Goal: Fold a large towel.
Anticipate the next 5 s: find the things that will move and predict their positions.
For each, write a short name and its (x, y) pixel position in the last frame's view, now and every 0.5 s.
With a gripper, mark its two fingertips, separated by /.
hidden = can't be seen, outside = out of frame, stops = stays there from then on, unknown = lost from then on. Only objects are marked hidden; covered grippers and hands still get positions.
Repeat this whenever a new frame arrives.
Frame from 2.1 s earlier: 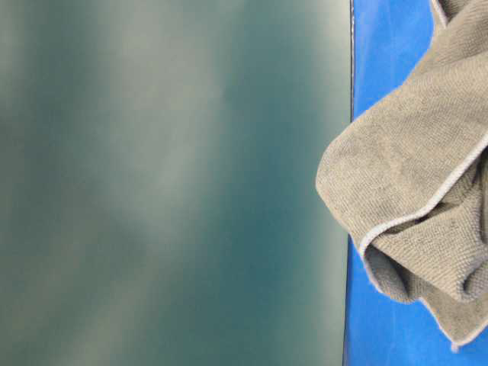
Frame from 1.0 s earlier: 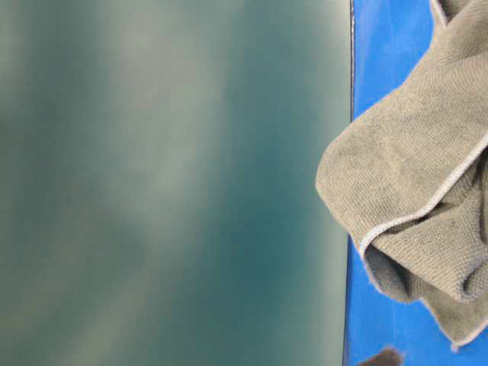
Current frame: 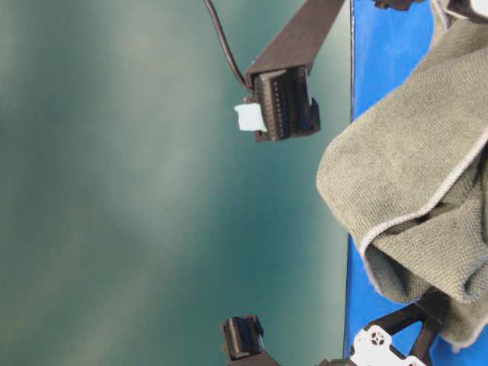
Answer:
large grey-beige towel: (427, 177) (400, 187) (293, 167) (240, 157) (221, 201) (243, 183) (255, 179) (303, 178) (363, 179) (421, 181) (441, 183)
left gripper: (450, 301)/(441, 292) (332, 340)/(329, 335) (94, 352)/(88, 348) (38, 310)/(32, 305) outside outside outside (167, 342)/(163, 335) outside outside outside

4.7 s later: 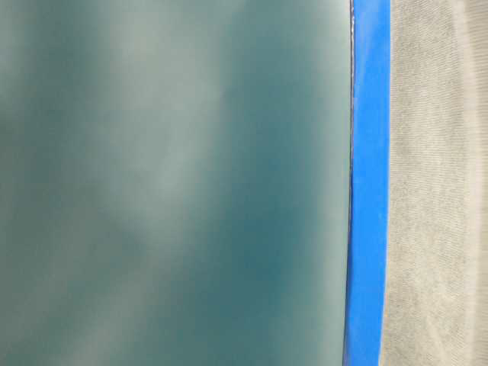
large grey-beige towel: (441, 183) (441, 183) (441, 183) (441, 183) (441, 183) (407, 185) (343, 189) (307, 145) (298, 64) (329, 20) (389, 65)
left gripper: outside outside (353, 355)/(329, 350) (389, 341)/(363, 337) (413, 338)/(398, 334) (321, 354)/(315, 349) outside outside (151, 61)/(143, 59) outside outside
right gripper: outside outside outside outside outside outside (166, 19)/(160, 23) outside outside outside (291, 186)/(286, 188)

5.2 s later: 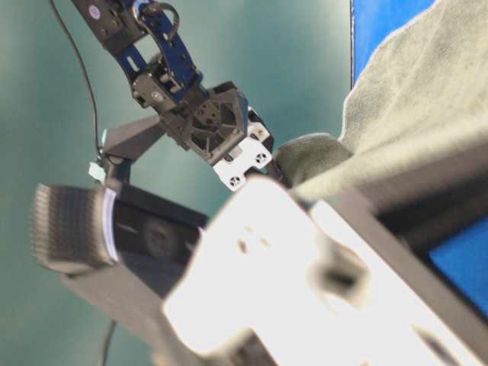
large grey-beige towel: (416, 107) (423, 130) (429, 157) (432, 160) (432, 160) (432, 160) (431, 160) (421, 161) (399, 162) (388, 159) (396, 153)
left gripper: outside outside outside (228, 287)/(184, 292) (216, 267)/(194, 261) (329, 260)/(321, 255) (388, 269)/(383, 262) (363, 266)/(360, 260) (310, 264)/(306, 259) (316, 280)/(309, 274) (395, 323)/(383, 316)
right gripper: (291, 186)/(286, 188) (291, 197)/(287, 201) (262, 164)/(256, 168) (214, 71)/(207, 74) (229, 40)/(222, 43) (333, 91)/(328, 96) (383, 111)/(377, 115) (364, 111)/(359, 115) (316, 109)/(311, 113) (299, 84)/(293, 88) (337, 18)/(329, 24)

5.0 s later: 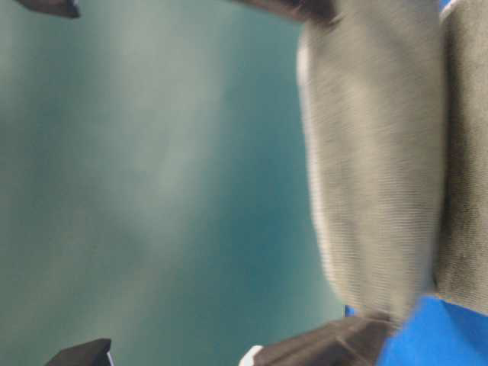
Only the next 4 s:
large grey-beige towel: (396, 153) (420, 154) (443, 155) (462, 156) stops

